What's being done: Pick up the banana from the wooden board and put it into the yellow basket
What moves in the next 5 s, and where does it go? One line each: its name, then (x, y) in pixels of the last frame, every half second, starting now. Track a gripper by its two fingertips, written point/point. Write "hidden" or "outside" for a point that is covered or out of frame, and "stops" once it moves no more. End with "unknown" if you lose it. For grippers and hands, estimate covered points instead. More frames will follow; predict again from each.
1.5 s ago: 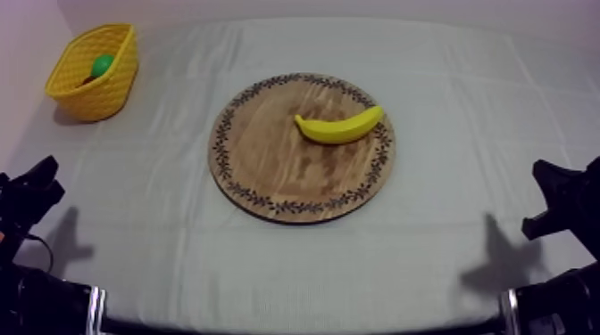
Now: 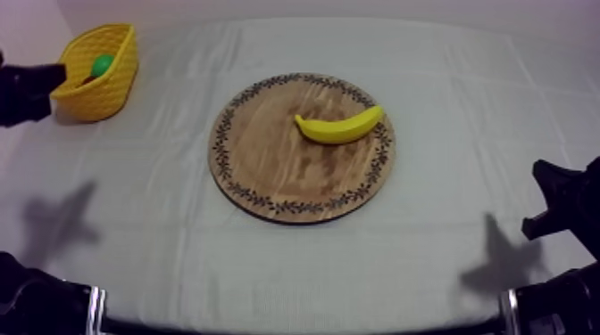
yellow banana: (339, 129) (339, 129) (339, 129) (339, 129) (339, 129) (339, 129) (339, 129) (339, 129) (327, 114) (306, 89) (286, 65)
robot's left gripper: (58, 84)/(58, 84) (129, 39)/(129, 39) (219, 37)/(220, 38) (299, 56)/(299, 57) (312, 55)/(325, 82) (322, 69)/(341, 109) (322, 99)/(338, 135) (323, 113)/(336, 145) (329, 125)/(339, 150) (337, 131)/(343, 143) (289, 70)/(299, 81)

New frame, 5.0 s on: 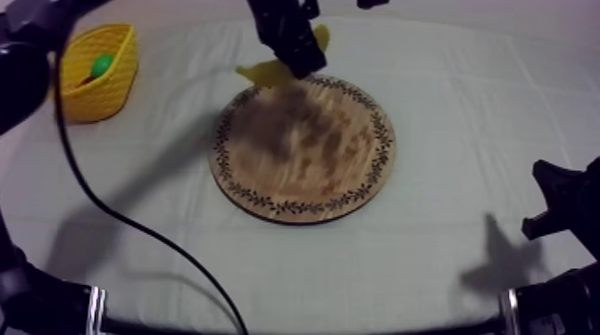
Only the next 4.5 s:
yellow banana: (286, 65) (126, 12) (63, 14) (71, 38) (99, 80) hidden hidden hidden hidden hidden
robot's left gripper: (289, 70)/(299, 81) outside (58, 6)/(71, 7) (66, 25)/(79, 26) (51, 29)/(78, 30) (18, 11)/(39, 7) outside/(1, 23) (1, 81)/(1, 81) (43, 157)/(43, 157) (48, 170)/(48, 170)

